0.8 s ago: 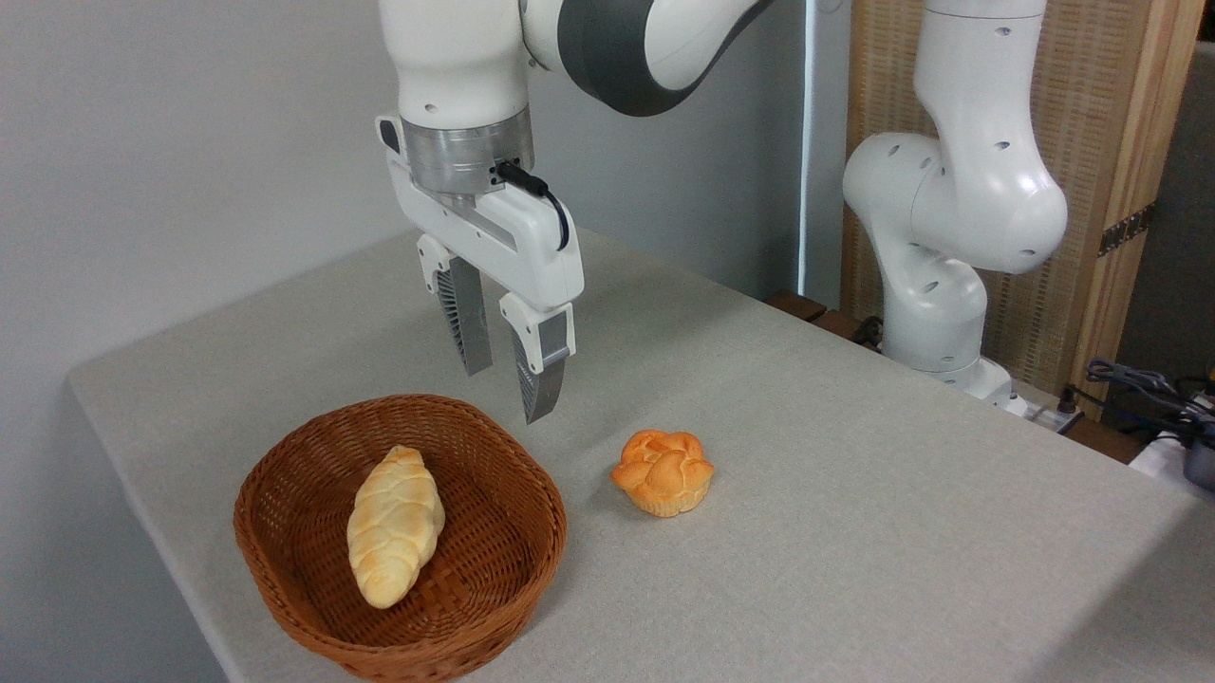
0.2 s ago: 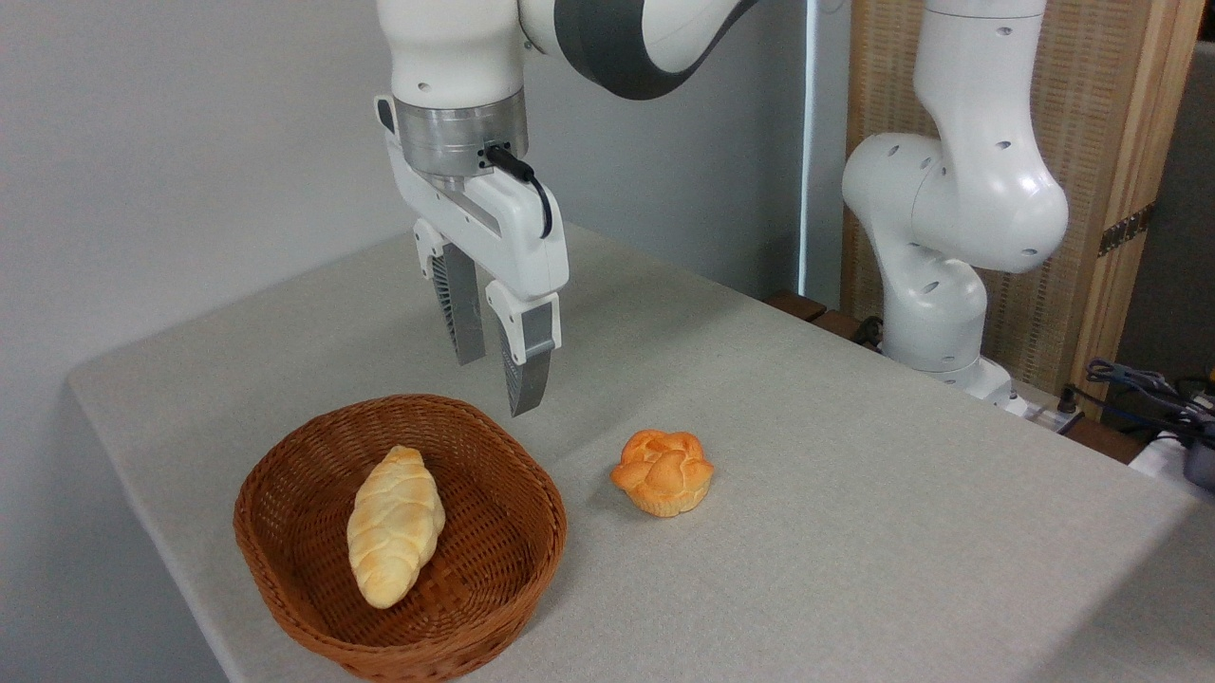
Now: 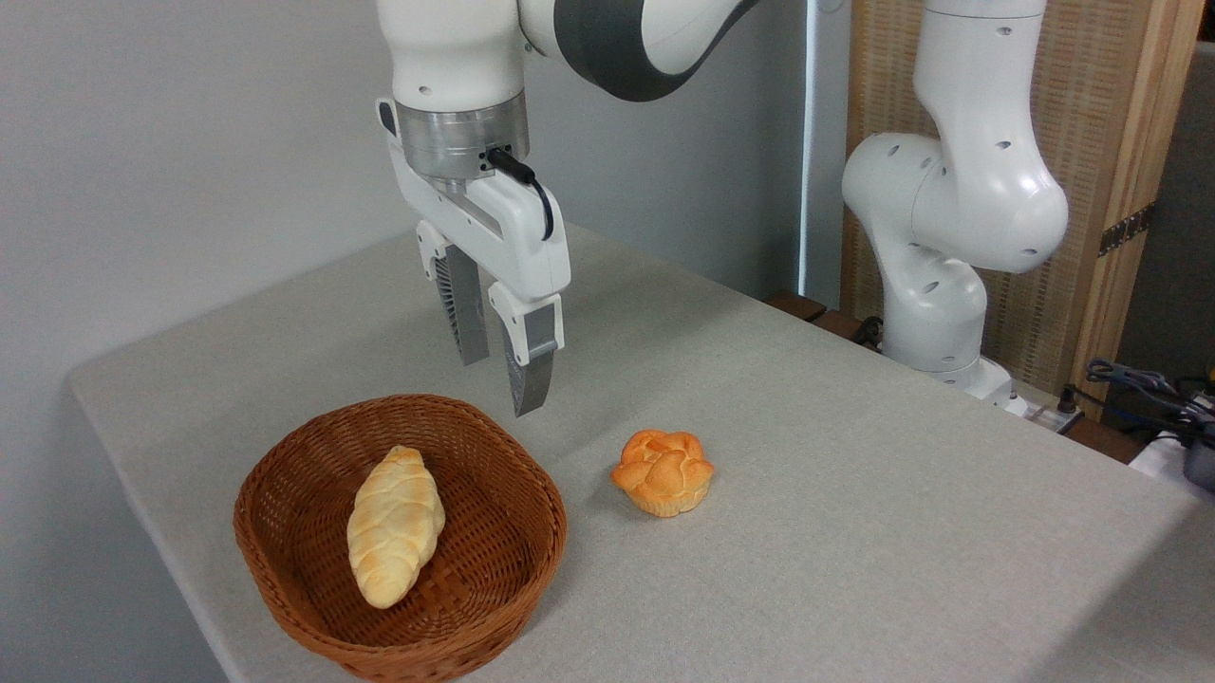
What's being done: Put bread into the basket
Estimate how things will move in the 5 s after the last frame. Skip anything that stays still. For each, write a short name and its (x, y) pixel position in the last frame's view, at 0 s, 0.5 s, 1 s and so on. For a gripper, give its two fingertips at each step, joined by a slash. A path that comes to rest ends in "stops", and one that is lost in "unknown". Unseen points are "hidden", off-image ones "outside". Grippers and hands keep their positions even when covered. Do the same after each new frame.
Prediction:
orange muffin-shaped bread: (663, 472) (663, 472) (663, 472) (663, 472) (663, 472) (622, 465) (553, 452) (485, 440) (462, 469) (470, 527) (477, 573)
robot gripper: (475, 360)/(528, 412) (530, 364)/(587, 414) (604, 429)/(670, 474) (619, 442)/(678, 485) (634, 456)/(686, 495) (600, 450)/(646, 490) (535, 432)/(575, 476) (469, 413)/(503, 461) (450, 401)/(488, 451) (464, 392)/(510, 443) (475, 385)/(528, 436)

